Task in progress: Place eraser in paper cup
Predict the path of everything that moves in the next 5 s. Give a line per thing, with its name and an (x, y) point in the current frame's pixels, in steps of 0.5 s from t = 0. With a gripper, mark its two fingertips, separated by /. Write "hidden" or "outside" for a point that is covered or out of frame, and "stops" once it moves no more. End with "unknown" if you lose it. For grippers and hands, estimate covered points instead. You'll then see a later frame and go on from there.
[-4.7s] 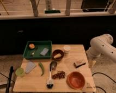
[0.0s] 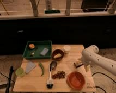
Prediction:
whiteboard eraser: (80, 64) (80, 64) (80, 64) (80, 64) (80, 64) (79, 64) (80, 62) (80, 60) (80, 58) (80, 56) (80, 54)
robot's right gripper: (86, 72)/(78, 61) (85, 72)/(77, 62) (85, 72)/(77, 63) (84, 71)/(77, 61) (84, 70)/(77, 61) (81, 68)/(78, 63) (80, 65)/(80, 65) (80, 61)/(80, 61) (81, 59)/(80, 59) (80, 56)/(80, 56) (80, 54)/(80, 54)

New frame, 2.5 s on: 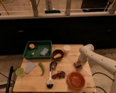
whiteboard eraser: (79, 64) (80, 62) (80, 60) (80, 58) (80, 56) (80, 54) (80, 53) (79, 52) (78, 52) (77, 51) (77, 50)
robot's right gripper: (81, 68)/(78, 63) (80, 65)/(80, 65) (80, 61)/(80, 61) (81, 59)/(80, 59) (80, 56)/(80, 56) (80, 54)/(80, 54) (80, 53)/(79, 53) (79, 52)/(79, 51) (79, 51)/(79, 50) (78, 50)/(78, 49) (78, 49)/(77, 48)

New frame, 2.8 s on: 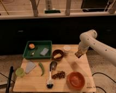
whiteboard eraser: (80, 53) (79, 52) (79, 52) (78, 51) (77, 50) (76, 50) (75, 49) (74, 48) (73, 48) (73, 47) (72, 46)
robot's right gripper: (80, 54)/(79, 53) (80, 52)/(79, 52) (79, 51)/(79, 51) (79, 50)/(78, 50) (78, 49)/(77, 49) (77, 48)/(77, 48) (76, 48)/(76, 47) (75, 47)/(74, 47) (74, 47)/(73, 47) (73, 47)/(72, 47) (72, 47)/(71, 46)

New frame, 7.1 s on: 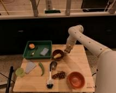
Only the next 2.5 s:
robot's right gripper: (69, 49)/(68, 48) (68, 48)/(67, 48) (67, 48)/(67, 48) (69, 49)/(65, 47) (72, 49)/(62, 46) (72, 49)/(62, 46)

